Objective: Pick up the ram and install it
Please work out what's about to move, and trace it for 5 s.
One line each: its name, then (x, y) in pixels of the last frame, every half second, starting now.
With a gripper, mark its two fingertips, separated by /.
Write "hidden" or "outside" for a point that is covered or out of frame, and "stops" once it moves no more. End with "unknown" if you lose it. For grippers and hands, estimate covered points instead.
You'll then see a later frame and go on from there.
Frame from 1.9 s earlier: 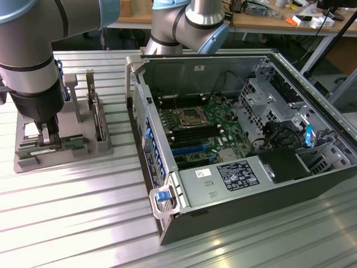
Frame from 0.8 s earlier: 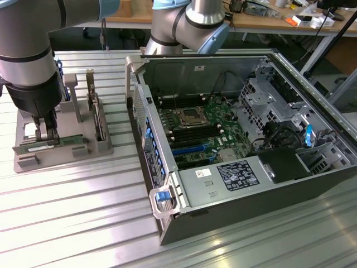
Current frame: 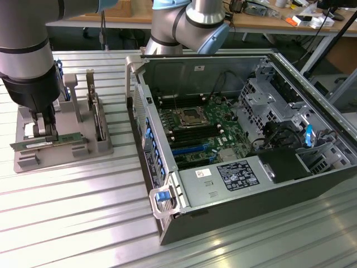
green RAM stick: (47, 142) (45, 139) (44, 138) (44, 137) (43, 135) (42, 133) (41, 131) (40, 128) (39, 126) (38, 123) (36, 120)
gripper: (53, 138)/(53, 138) (51, 135)/(51, 135) (51, 133)/(51, 134) (50, 132)/(50, 133) (50, 132)/(50, 132) (50, 131)/(50, 131) (49, 128)/(49, 129) (47, 124)/(47, 125) (46, 120)/(46, 121) (45, 118)/(45, 119) (44, 115)/(44, 116)

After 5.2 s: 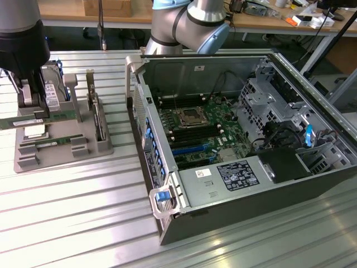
green RAM stick: (36, 119) (35, 117) (33, 114) (32, 111) (31, 107) (29, 104) (28, 100) (26, 96) (24, 92) (22, 89) (24, 87)
gripper: (43, 115)/(43, 115) (42, 112)/(42, 113) (41, 109)/(41, 110) (40, 106)/(40, 107) (38, 102)/(38, 103) (37, 99)/(37, 99) (35, 95)/(35, 96) (33, 90)/(33, 91) (31, 85)/(31, 86) (30, 81)/(30, 82) (31, 81)/(31, 82)

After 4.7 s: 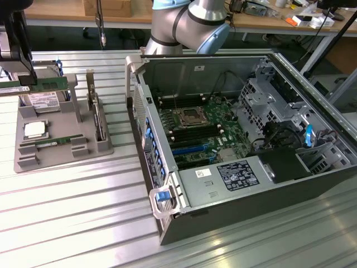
green RAM stick: (22, 88) (25, 87) (32, 87) (40, 86) (48, 86) (55, 85) (60, 85) (67, 84) (75, 84) (82, 83) (90, 83)
gripper: (30, 81)/(30, 82) (33, 81)/(33, 82) (41, 81)/(41, 81) (47, 80)/(47, 81) (57, 80)/(57, 80) (63, 79)/(64, 80) (68, 79)/(68, 80) (76, 79)/(76, 79) (81, 79)/(81, 79) (91, 78)/(91, 79) (97, 78)/(97, 78)

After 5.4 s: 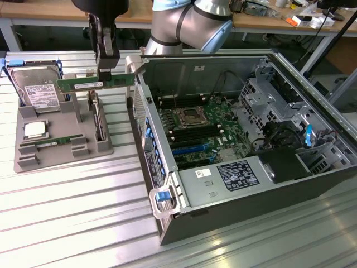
green RAM stick: (96, 83) (103, 82) (110, 82) (117, 82) (124, 81) (131, 81) (138, 80) (145, 80) (152, 80) (160, 79) (168, 78)
gripper: (105, 77)/(105, 78) (112, 77)/(112, 78) (117, 77)/(117, 77) (123, 76)/(123, 77) (131, 76)/(131, 77) (137, 76)/(137, 76) (143, 75)/(144, 76) (151, 75)/(151, 76) (158, 75)/(158, 75) (166, 74)/(166, 75) (172, 74)/(172, 75)

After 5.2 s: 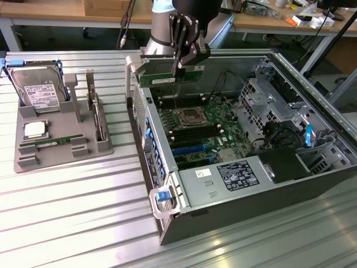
green RAM stick: (171, 78) (177, 78) (184, 78) (190, 77) (197, 77) (204, 77) (210, 76) (215, 76) (221, 76) (226, 75) (229, 75)
gripper: (176, 74)/(176, 74) (183, 73)/(184, 74) (190, 73)/(191, 74) (197, 73)/(197, 73) (204, 72)/(204, 73) (209, 72)/(210, 73) (215, 72)/(216, 72) (220, 71)/(221, 72) (225, 71)/(226, 72) (232, 71)/(232, 71) (236, 71)/(237, 71)

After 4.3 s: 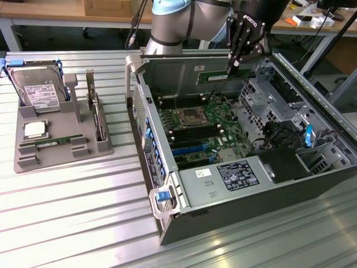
green RAM stick: (224, 75) (228, 75) (232, 75) (235, 75) (239, 74) (239, 75) (238, 77) (237, 78) (235, 80) (234, 81) (233, 83)
gripper: (229, 71)/(229, 72) (235, 71)/(235, 71) (239, 71)/(240, 71) (244, 70)/(244, 71) (245, 70)/(245, 71) (245, 70)/(245, 71) (243, 72)/(244, 72) (242, 74)/(242, 74) (241, 76)/(241, 76) (240, 77)/(241, 77) (240, 79)/(240, 79)

